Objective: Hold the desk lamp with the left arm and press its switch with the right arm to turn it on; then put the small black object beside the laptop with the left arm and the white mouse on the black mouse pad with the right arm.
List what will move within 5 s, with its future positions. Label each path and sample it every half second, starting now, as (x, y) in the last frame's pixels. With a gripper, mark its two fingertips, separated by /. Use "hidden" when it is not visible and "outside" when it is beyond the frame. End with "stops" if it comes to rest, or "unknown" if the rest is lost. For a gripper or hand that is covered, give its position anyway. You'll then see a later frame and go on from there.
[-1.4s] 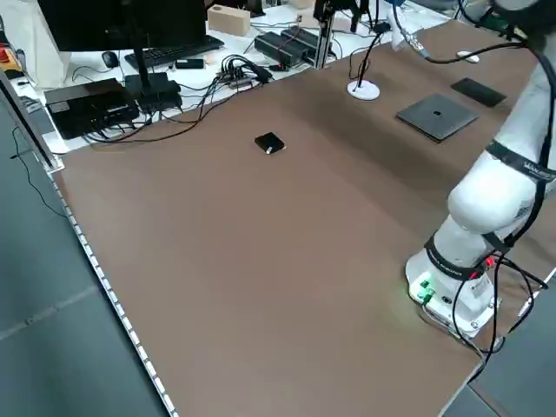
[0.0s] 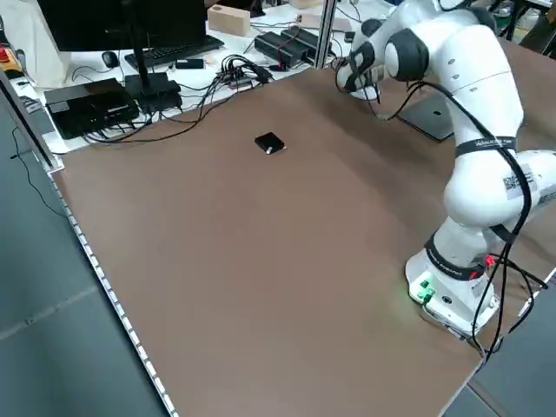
right gripper: (395, 56)/(400, 54) (388, 65)/(393, 63) (381, 73)/(385, 71) (375, 80)/(378, 79) (372, 83)/(375, 82) (370, 85)/(373, 84) stops

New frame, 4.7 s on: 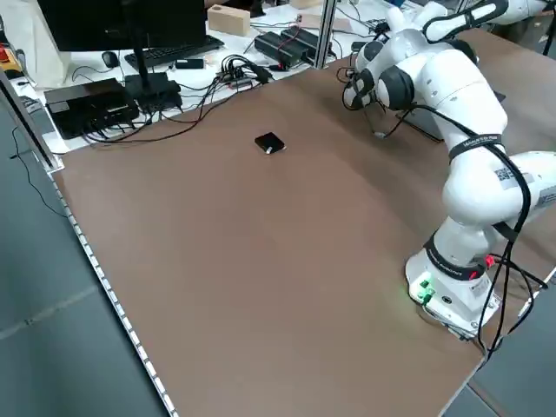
right gripper: (368, 89)/(371, 88) (370, 83)/(373, 83) (370, 85)/(372, 84) (369, 86)/(372, 85) (369, 87)/(372, 86) (369, 87)/(372, 86) (369, 88)/(371, 87) (369, 88)/(371, 87) (377, 80)/(381, 79) (398, 58)/(405, 57) (419, 37)/(429, 34)

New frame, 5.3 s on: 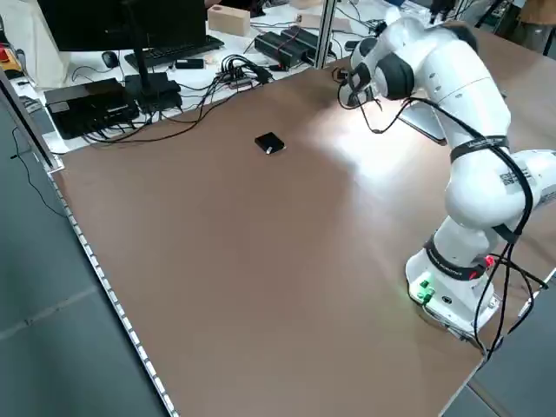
left gripper: (353, 94)/(376, 89) (329, 96)/(354, 89) (305, 99)/(331, 90) (280, 118)/(304, 106) (270, 131)/(291, 118) (264, 140)/(282, 127) (261, 147)/(279, 133) (261, 152)/(278, 137) (263, 153)/(278, 138) (265, 152)/(277, 139) (272, 148)/(283, 136)
right gripper: (432, 23)/(443, 21) outside outside outside outside (465, 54)/(482, 49) (463, 56)/(480, 51) (461, 59)/(475, 54) (463, 60)/(474, 54) (467, 64)/(477, 58) (470, 74)/(481, 68)

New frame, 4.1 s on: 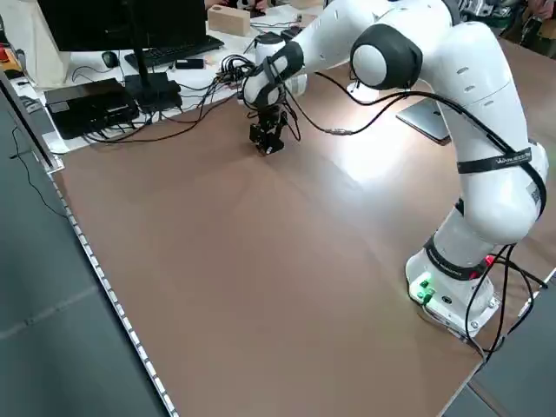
small black box: (269, 143) (270, 143) (280, 138) (308, 136) (346, 138) (383, 140) (394, 140) (388, 139) stops
left gripper: (263, 154)/(278, 138) (265, 152)/(277, 139) (275, 146)/(286, 134) (304, 144)/(314, 133) (341, 146)/(351, 135) (378, 148)/(388, 137) (387, 145)/(398, 134) (377, 139)/(389, 128) (362, 129)/(376, 118) (339, 113)/(356, 103) (321, 84)/(344, 77)
right gripper: (463, 60)/(473, 54) (468, 65)/(478, 59) (471, 78)/(481, 72) outside outside outside outside outside outside outside outside

